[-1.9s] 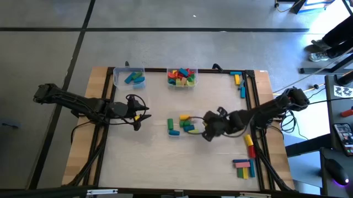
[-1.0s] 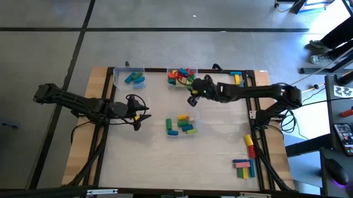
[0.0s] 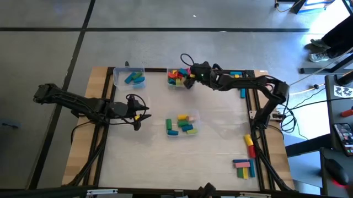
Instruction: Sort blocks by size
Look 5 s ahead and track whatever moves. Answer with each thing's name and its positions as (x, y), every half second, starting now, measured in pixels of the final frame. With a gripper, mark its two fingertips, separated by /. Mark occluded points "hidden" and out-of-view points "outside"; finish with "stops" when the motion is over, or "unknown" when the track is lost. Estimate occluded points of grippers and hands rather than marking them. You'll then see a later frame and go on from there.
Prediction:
yellow cylinder block: (249, 140) (249, 140) (249, 140) (249, 140) (249, 140) (248, 141) (248, 141) (240, 145) (217, 136) (203, 129) (196, 124)
robot's right gripper: (185, 74)/(191, 68) (193, 99)/(198, 89) (211, 124)/(216, 116) (224, 133)/(233, 127) (237, 140)/(246, 135) (242, 142)/(251, 138) (240, 144)/(246, 141) (234, 145)/(238, 142) (212, 139)/(215, 135) (196, 127)/(198, 123) (190, 123)/(192, 118)

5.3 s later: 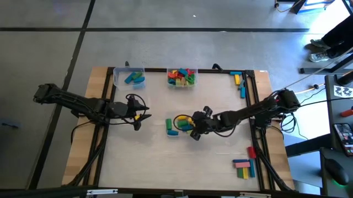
robot's right gripper: (190, 124)/(193, 118) (191, 132)/(195, 124) (205, 132)/(210, 125) (221, 141)/(228, 135) (233, 151)/(241, 146) (240, 154)/(250, 150) (243, 154)/(253, 151) (245, 153)/(254, 149) (242, 153)/(251, 150) (242, 154)/(246, 153) (232, 148)/(237, 146)

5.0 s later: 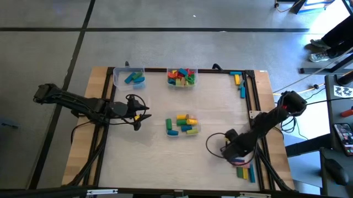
red cylinder block: hidden hidden hidden hidden hidden (185, 122) hidden (182, 131) stops
robot's right gripper: (232, 148)/(237, 146) (221, 141)/(225, 139) (209, 139)/(212, 136) (191, 128)/(194, 123) (184, 122)/(187, 118) (179, 128)/(183, 121) (176, 127)/(182, 119) (189, 152)/(191, 142) (208, 165)/(209, 154) (222, 162)/(224, 150) (230, 163)/(232, 152)

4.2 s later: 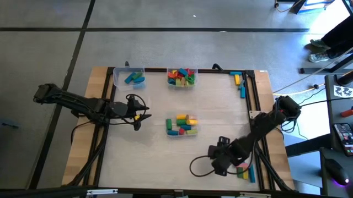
dark blue long block: hidden hidden hidden hidden hidden hidden hidden (173, 101) (165, 95) (154, 86) (147, 80)
robot's left gripper: (149, 109)/(151, 115) (149, 109)/(151, 115) (149, 109)/(151, 115) (149, 109)/(151, 115) (149, 109)/(151, 115) (149, 109)/(151, 115) (151, 108)/(152, 115) (147, 102)/(148, 109) (144, 100)/(145, 107) stops
robot's right gripper: (214, 163)/(216, 152) (225, 162)/(227, 151) (231, 164)/(234, 153) (232, 160)/(233, 156) (230, 158)/(231, 156) (214, 148)/(215, 146) (193, 128)/(194, 125) (175, 109)/(176, 107) (164, 93)/(165, 91) (151, 84)/(153, 83) (140, 74)/(141, 72)

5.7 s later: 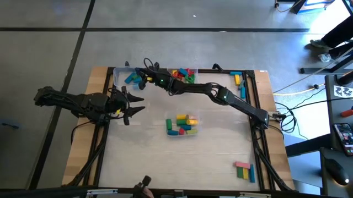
robot's right gripper: (137, 69)/(138, 68) (136, 72)/(140, 68) (137, 64)/(141, 59) (155, 45)/(160, 41) (195, 42)/(201, 38) (218, 58)/(224, 54) (230, 68)/(236, 65) (233, 77)/(239, 74) (233, 80)/(237, 79) (236, 78)/(236, 78) (238, 77)/(238, 77)

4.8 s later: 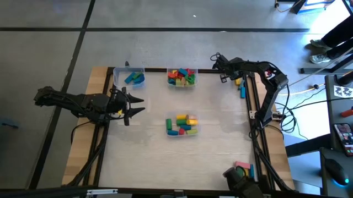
yellow rectangular block: (237, 80) (237, 80) (237, 80) hidden hidden hidden hidden hidden (192, 75) (176, 79) (156, 80)
robot's right gripper: (238, 76)/(238, 76) (238, 78)/(238, 78) (235, 81)/(235, 81) (223, 89)/(223, 89) (226, 86)/(229, 85) (224, 90)/(230, 89) (225, 90)/(228, 89) (219, 86)/(223, 85) (193, 80)/(196, 78) (176, 85)/(178, 82) (157, 86)/(159, 83)

